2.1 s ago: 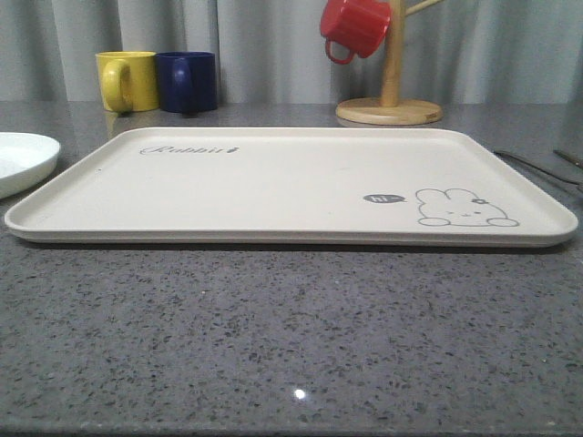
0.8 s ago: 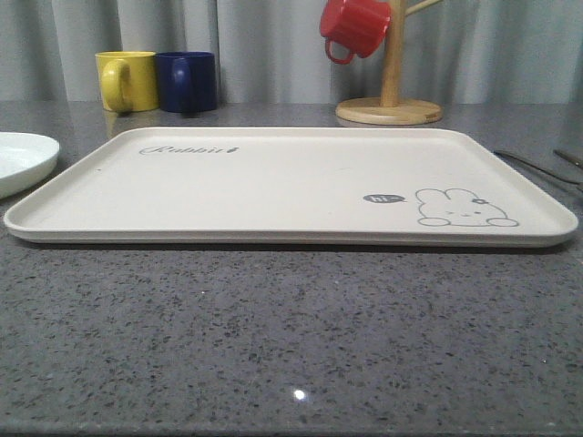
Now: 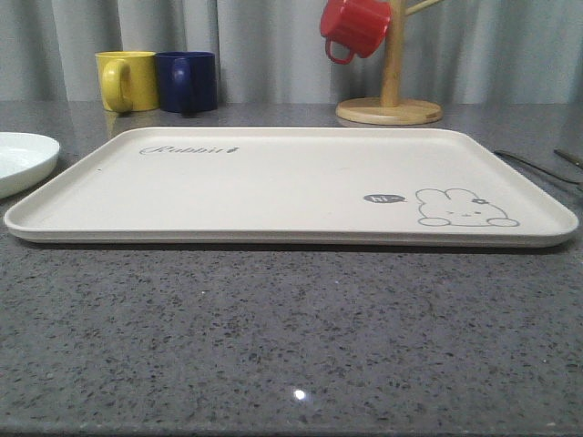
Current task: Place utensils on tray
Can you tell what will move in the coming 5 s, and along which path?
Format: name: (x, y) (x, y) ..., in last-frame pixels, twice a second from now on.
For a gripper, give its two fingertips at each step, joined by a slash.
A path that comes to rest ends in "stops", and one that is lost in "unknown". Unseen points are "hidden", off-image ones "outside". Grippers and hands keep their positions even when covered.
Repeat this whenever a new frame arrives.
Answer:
white plate: (24, 164) (24, 164) (24, 164) (24, 163) (25, 163) (26, 162) (20, 99) (71, 62) (162, 70) (208, 156) (211, 173)
robot's left gripper: outside outside outside outside outside outside outside outside outside (92, 75)/(94, 75) (93, 88)/(100, 86)

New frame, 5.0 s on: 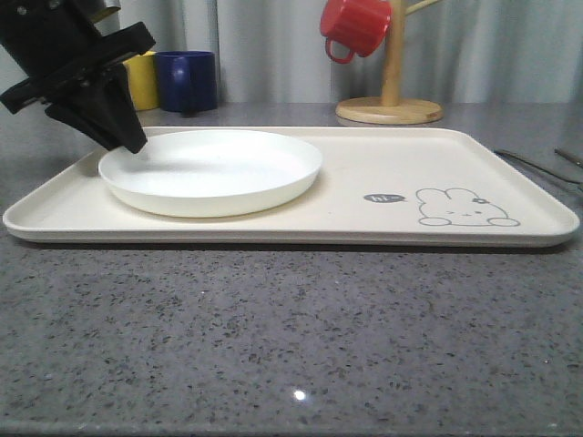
robot's left gripper: (93, 88)/(100, 86) (80, 60)/(110, 50) outside outside outside outside stops
robot's right gripper: outside outside outside outside outside outside outside outside outside outside (562, 95)/outside

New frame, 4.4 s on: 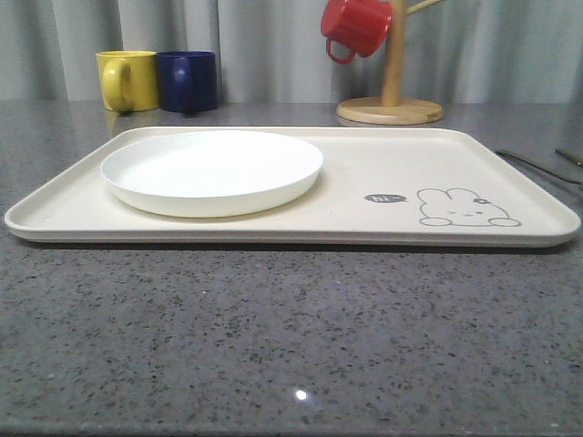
metal fork: (550, 173) (550, 173) (550, 173) (550, 173) (550, 171) (552, 131) (511, 54) (446, 83) (384, 158) (374, 185) (374, 187)
robot's right gripper: outside (578, 79)/outside (541, 140)/outside (538, 162)/(576, 164) (552, 163)/(562, 163) (556, 108)/(565, 109) (489, 21)/(497, 23) (428, 46)/(436, 48) (360, 137)/(367, 138) (353, 160)/(360, 161) (337, 156)/(376, 161)

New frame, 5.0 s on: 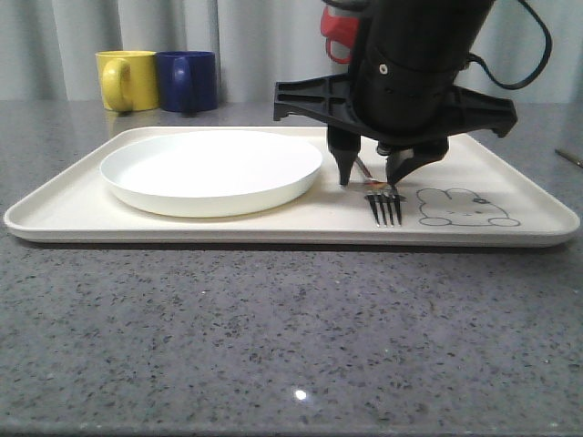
pair of metal chopsticks: (571, 158) (571, 158) (571, 158) (571, 158) (571, 158) (571, 158) (567, 159) (572, 122) (532, 113) (464, 139) (422, 176)
robot's right gripper: (337, 156)/(376, 161) (422, 8)/(467, 13) outside outside outside (581, 155)/outside outside outside (537, 60)/(550, 64) (425, 106)/(436, 108) (396, 138)/(407, 140)

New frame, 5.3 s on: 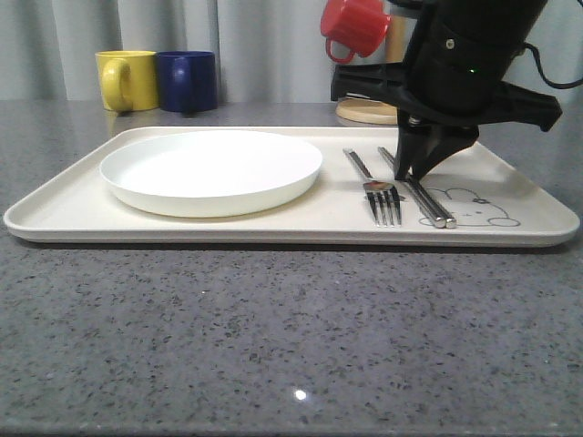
metal spoon: hidden hidden hidden hidden hidden hidden hidden hidden (510, 102) (484, 148) (464, 187)
robot's right gripper: (393, 153)/(404, 156) (382, 150)/(416, 156) (453, 71)/(491, 77) outside outside outside outside outside (532, 53)/(540, 54) (441, 120)/(448, 121) (433, 154)/(443, 156)

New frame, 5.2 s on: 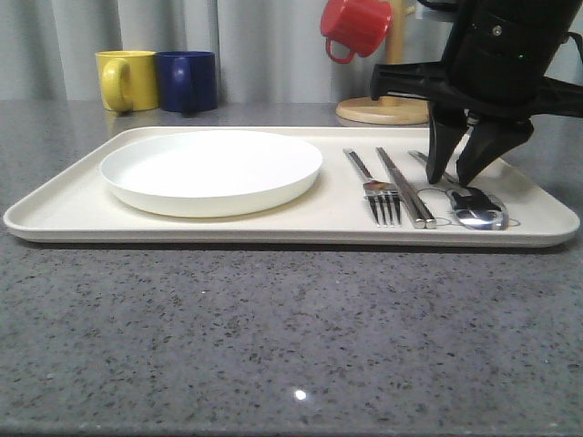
robot's right gripper: (425, 157)/(451, 161) (436, 115)/(467, 120) outside outside outside outside outside outside outside outside outside

